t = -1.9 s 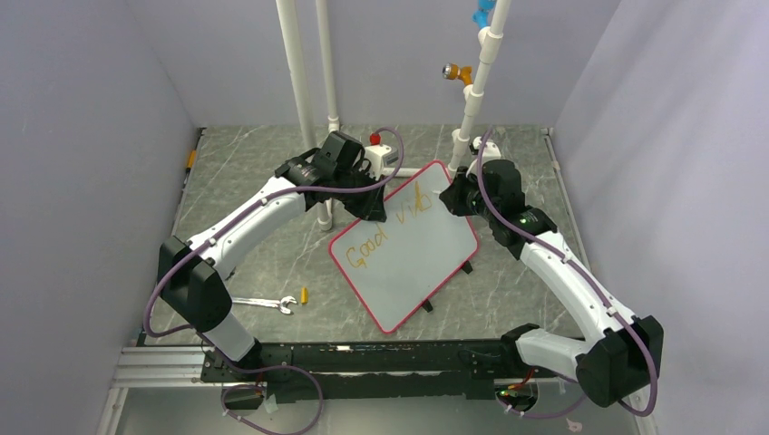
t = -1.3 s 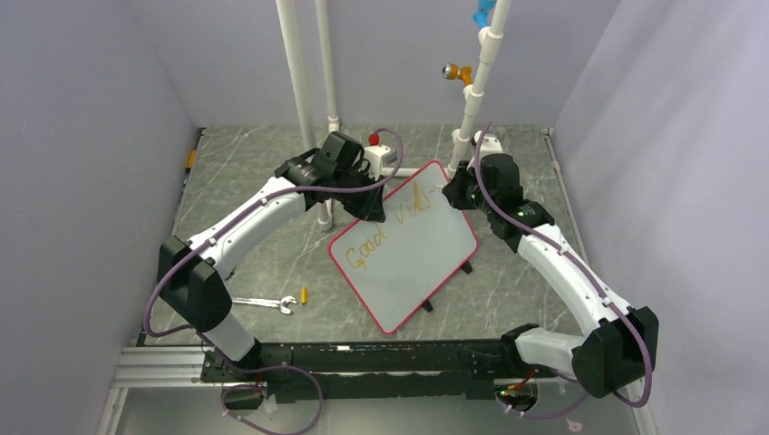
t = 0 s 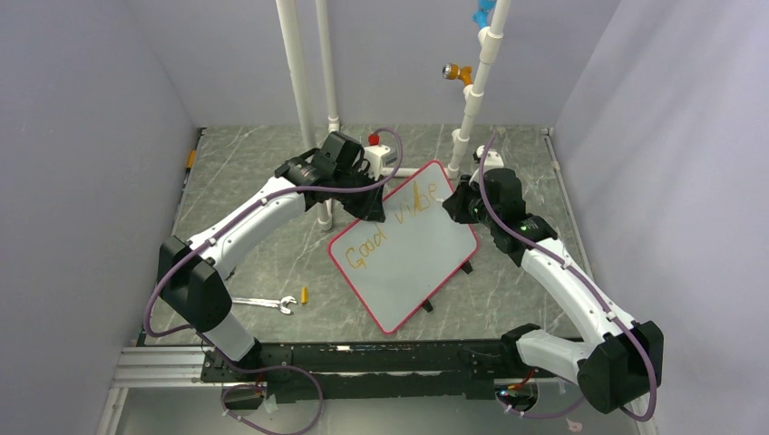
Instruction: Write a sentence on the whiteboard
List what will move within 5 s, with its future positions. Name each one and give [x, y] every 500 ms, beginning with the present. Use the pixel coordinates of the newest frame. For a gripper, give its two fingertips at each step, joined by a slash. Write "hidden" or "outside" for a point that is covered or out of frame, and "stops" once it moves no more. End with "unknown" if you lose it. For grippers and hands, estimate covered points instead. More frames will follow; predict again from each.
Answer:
white marker with orange ink: [452, 203] [458, 197] [458, 183] [456, 178] [454, 177] [451, 178] [451, 182] [454, 187] [457, 192] stops
robot's right gripper: [445, 203]/[448, 203] [453, 198]/[456, 198] [453, 181]/[457, 181] [451, 178]/[454, 178] [448, 176]/[451, 176] [443, 177]/[447, 177] [443, 184]/[446, 184] [445, 189]/[448, 189] [450, 191]/[453, 191] [452, 196]/[455, 196] [447, 198]/[450, 198]

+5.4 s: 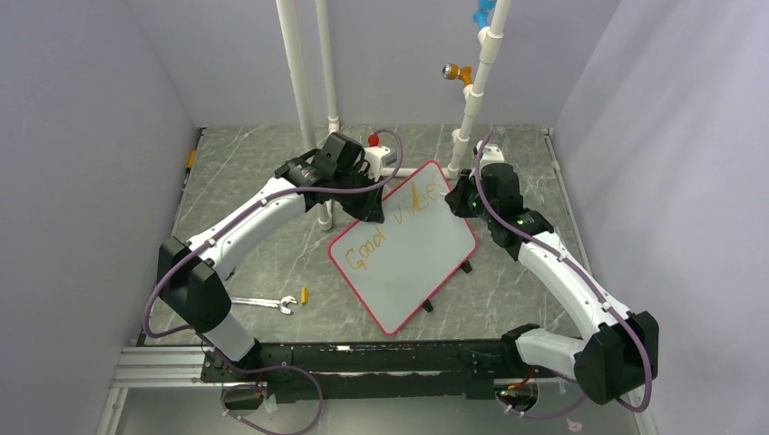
white marker with orange ink: [453, 197] [454, 203] [448, 216] [440, 228] [431, 247] [414, 269] [404, 280] [399, 282] [392, 283] [390, 291] [390, 296]
robot's right gripper: [447, 198]/[450, 198] [448, 203]/[451, 203] [443, 215]/[446, 215] [434, 228]/[437, 228] [427, 247]/[429, 246] [410, 269]/[413, 267] [399, 279]/[401, 277] [394, 281]/[397, 278] [388, 282]/[391, 280] [380, 295]/[382, 292] [384, 297]/[386, 294]

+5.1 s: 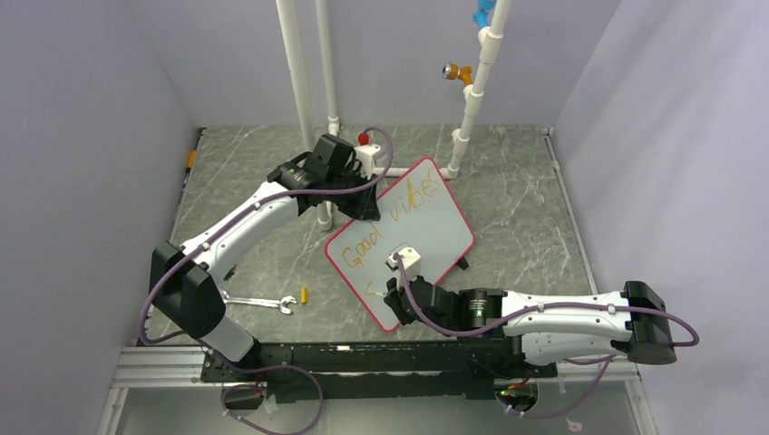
white marker with orange ink: [390, 298] [395, 302] [386, 294] [389, 284] [393, 278] [396, 290] [401, 293] [396, 278] [397, 276] [406, 284] [408, 281]
robot's right gripper: [387, 296]/[390, 294] [391, 300]/[394, 298] [380, 295]/[383, 292] [387, 278]/[390, 276] [387, 275]/[390, 273] [390, 288]/[393, 286] [396, 292]/[399, 290] [394, 280]/[397, 278] [394, 278]/[397, 276] [399, 285]/[402, 284] [406, 278]/[409, 277]

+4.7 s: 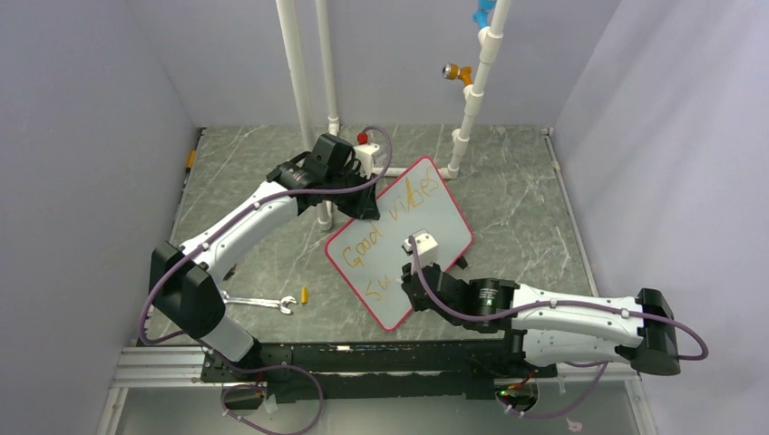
white marker with orange ink: [410, 286] [406, 278] [402, 268] [402, 269] [408, 280] [410, 282] [406, 274] [405, 262] [408, 257] [408, 259] [409, 265]
robot's right gripper: [404, 284]/[407, 282] [401, 275]/[404, 273] [397, 267]/[400, 265] [396, 267]/[399, 266] [404, 279]/[407, 277] [405, 281]/[409, 280] [400, 274]/[403, 273] [399, 260]/[402, 259] [403, 254]/[407, 253] [401, 256]/[405, 255] [403, 263]/[406, 262]

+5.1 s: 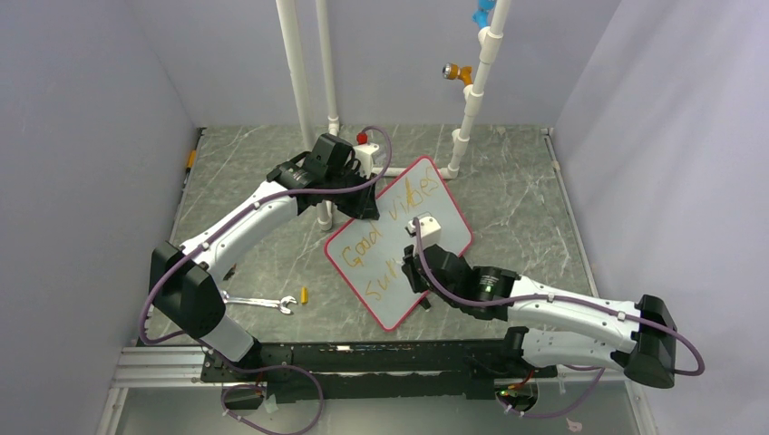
white marker with orange ink: [410, 267] [416, 279] [415, 274] [410, 262] [412, 249] [429, 229] [428, 241] [425, 255] [423, 256] stops
robot's right gripper: [405, 266]/[408, 264] [411, 277]/[414, 275] [409, 275]/[413, 273] [407, 266]/[410, 265] [407, 251]/[410, 250] [425, 226]/[429, 224] [430, 241]/[434, 240] [421, 254]/[425, 253] [416, 252]/[419, 251] [412, 254]/[415, 252] [412, 260]/[415, 259]

